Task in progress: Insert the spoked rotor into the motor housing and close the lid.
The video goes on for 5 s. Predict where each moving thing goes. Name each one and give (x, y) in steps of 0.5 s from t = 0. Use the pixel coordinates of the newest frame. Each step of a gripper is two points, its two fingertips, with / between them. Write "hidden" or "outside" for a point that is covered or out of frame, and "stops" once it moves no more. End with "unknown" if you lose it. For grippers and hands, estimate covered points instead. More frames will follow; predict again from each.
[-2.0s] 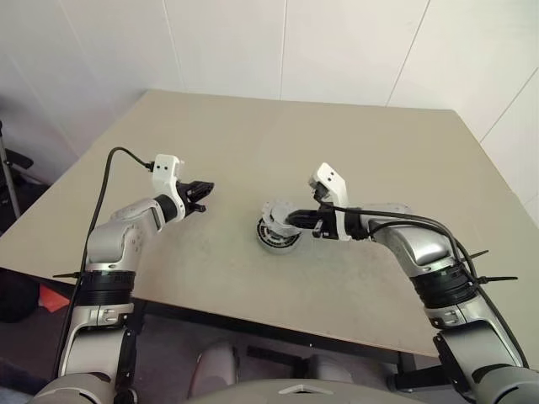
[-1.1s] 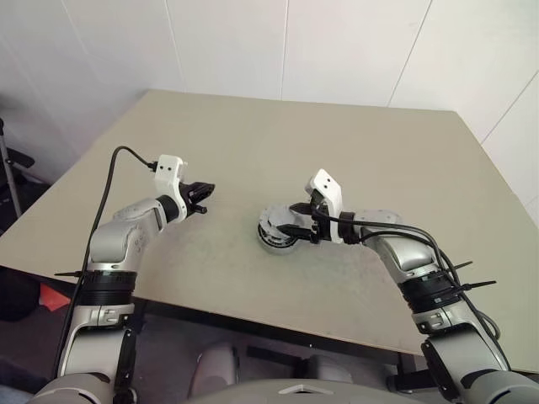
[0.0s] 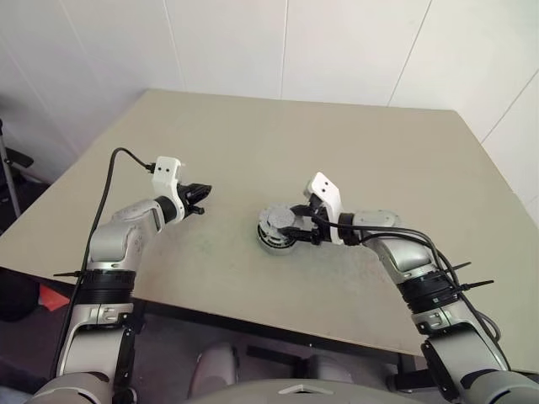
round gray lid: (280, 221) (271, 221) (273, 220) (273, 220) (274, 219) (275, 220) (278, 225) (280, 229) (283, 232) stops
right gripper: (277, 230)/(290, 209) (286, 224)/(289, 218) (284, 221)/(294, 202) (271, 226)/(283, 204) (262, 227)/(277, 205) (265, 226)/(276, 206) (269, 232)/(277, 209) (272, 237)/(279, 212) (275, 242)/(280, 215) stops

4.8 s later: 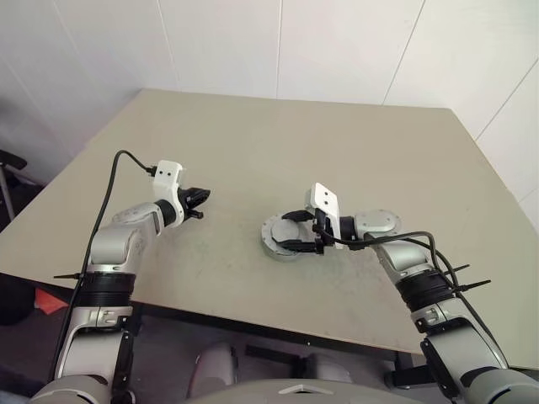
left gripper: (210, 190)/(211, 192) (210, 190)/(211, 192) (210, 190)/(211, 192) (210, 191)/(211, 192) (210, 191)/(211, 193) (228, 188)/(229, 190) (269, 188)/(269, 191) (294, 200)/(292, 202) (291, 217)/(289, 219) (290, 227)/(287, 229) (290, 224)/(288, 227)
right gripper: (277, 243)/(281, 216) (279, 243)/(283, 217) (281, 244)/(285, 217) (284, 246)/(287, 219) (286, 249)/(288, 221) (285, 249)/(288, 221) (284, 248)/(286, 221) (282, 248)/(285, 221) (284, 244)/(287, 218) (285, 243)/(289, 215) (285, 235)/(291, 205)

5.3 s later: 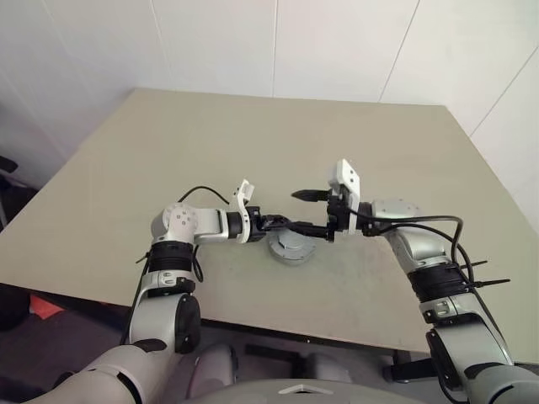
right gripper: (286, 225)/(291, 194) (292, 192)/(305, 171) (307, 191)/(318, 183) (314, 213)/(316, 213) (317, 219)/(319, 220) (324, 228)/(326, 229) (321, 233)/(322, 234) (317, 238)/(318, 239) (317, 240)/(319, 243) (309, 236)/(314, 244) (296, 232)/(304, 244)

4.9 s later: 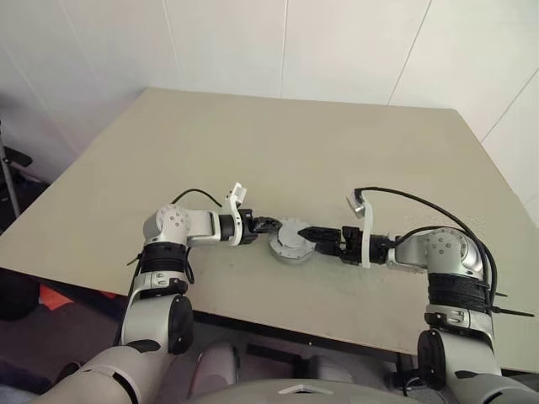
round gray lid: (292, 237) (288, 236) (283, 235) (280, 236) (280, 235) (280, 232) (279, 230) (279, 227) (280, 225) (280, 223) (285, 200)
cylindrical gray motor housing: (292, 243) (288, 242) (282, 242) (280, 242) (280, 241) (280, 238) (279, 236) (279, 233) (280, 231) (280, 229) (285, 206)
left gripper: (283, 225)/(280, 227) (281, 222)/(278, 224) (278, 219)/(276, 222) (279, 215)/(276, 219) (279, 215)/(276, 219) (277, 214)/(274, 218) (274, 206)/(271, 209) (265, 182)/(263, 186) (264, 182)/(261, 185) (262, 183)/(259, 187) (253, 176)/(252, 179)
right gripper: (297, 232)/(306, 244) (291, 231)/(300, 244) (287, 235)/(294, 245) (288, 231)/(295, 242) (288, 230)/(295, 241) (287, 224)/(294, 236) (287, 220)/(294, 233) (285, 215)/(293, 228) (286, 212)/(293, 225) (286, 208)/(293, 222) (295, 189)/(298, 204)

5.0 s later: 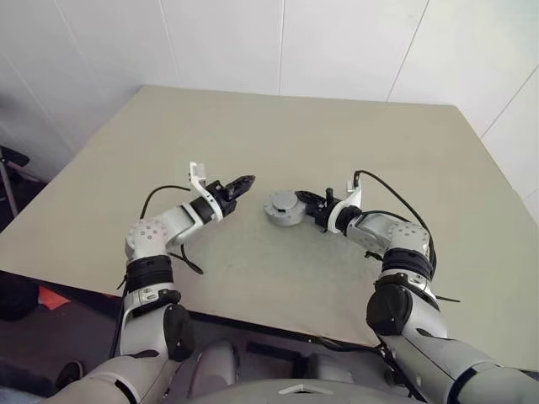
round gray lid: (285, 204) (282, 157) (278, 156) (268, 160) (263, 161) (262, 164) (260, 169) (194, 172) (185, 184) (181, 188) (188, 187)
cylindrical gray motor housing: (286, 210) (282, 164) (278, 163) (268, 168) (263, 169) (262, 172) (260, 175) (195, 177) (186, 189) (182, 193) (188, 192)
left gripper: (255, 176)/(253, 179) (231, 171)/(229, 177) (236, 160)/(238, 180) (245, 152)/(249, 179) (255, 149)/(259, 177) (262, 153)/(261, 172) (261, 157)/(260, 175) (194, 160)/(196, 177) (158, 161)/(163, 182) (116, 151)/(125, 178) (193, 146)/(186, 149)
right gripper: (295, 192)/(298, 207) (294, 148)/(296, 166) (290, 145)/(292, 164) (280, 148)/(283, 166) (273, 147)/(277, 166) (271, 150)/(275, 168) (273, 142)/(281, 162) (286, 144)/(292, 162) (283, 150)/(291, 166) (281, 156)/(291, 170) (309, 173)/(323, 164)

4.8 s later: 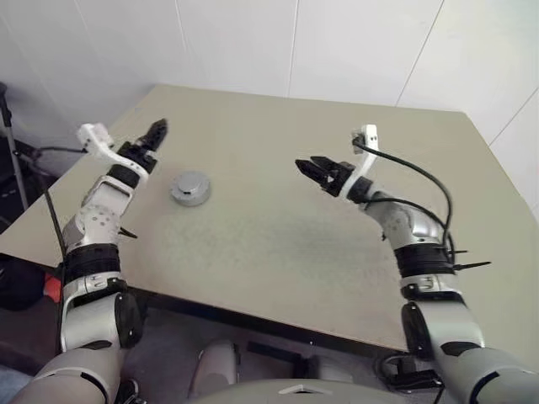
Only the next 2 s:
round gray lid: (190, 185) (182, 191) stops
cylindrical gray motor housing: (191, 190) (183, 196) stops
left gripper: (165, 119)/(164, 132) (249, 200)/(228, 182) stops
right gripper: (295, 161)/(310, 157) (337, 196)/(349, 179) (339, 206)/(354, 183) (334, 209)/(349, 186) (332, 205)/(347, 183)

